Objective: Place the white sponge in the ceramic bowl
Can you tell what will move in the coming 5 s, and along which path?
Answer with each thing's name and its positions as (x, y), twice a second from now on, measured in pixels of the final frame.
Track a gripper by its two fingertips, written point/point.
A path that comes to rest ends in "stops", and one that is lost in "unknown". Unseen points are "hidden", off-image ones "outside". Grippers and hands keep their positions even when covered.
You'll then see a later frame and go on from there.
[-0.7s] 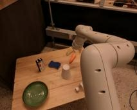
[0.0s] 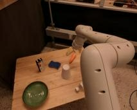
robot's right gripper: (67, 55)/(77, 52) (67, 55)/(77, 52) (67, 55)/(77, 52) (62, 54)/(72, 50) (60, 56)/(68, 50) (59, 56)/(68, 50) (56, 58)/(63, 49) (52, 59)/(57, 48) (50, 63)/(54, 51) (51, 64)/(55, 54) (52, 66)/(57, 56)

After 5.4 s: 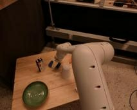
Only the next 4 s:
blue sponge: (55, 65) (55, 65) (55, 65) (55, 64) (56, 63) (54, 62) (47, 68) (38, 77) (31, 84)
robot's right gripper: (52, 66)/(57, 57) (52, 67)/(57, 58) (52, 67)/(57, 59) (54, 65)/(55, 63) (56, 62)/(56, 61) (54, 59)/(54, 58) (50, 68)/(50, 66) (40, 80)/(41, 78) (32, 85)/(31, 80)

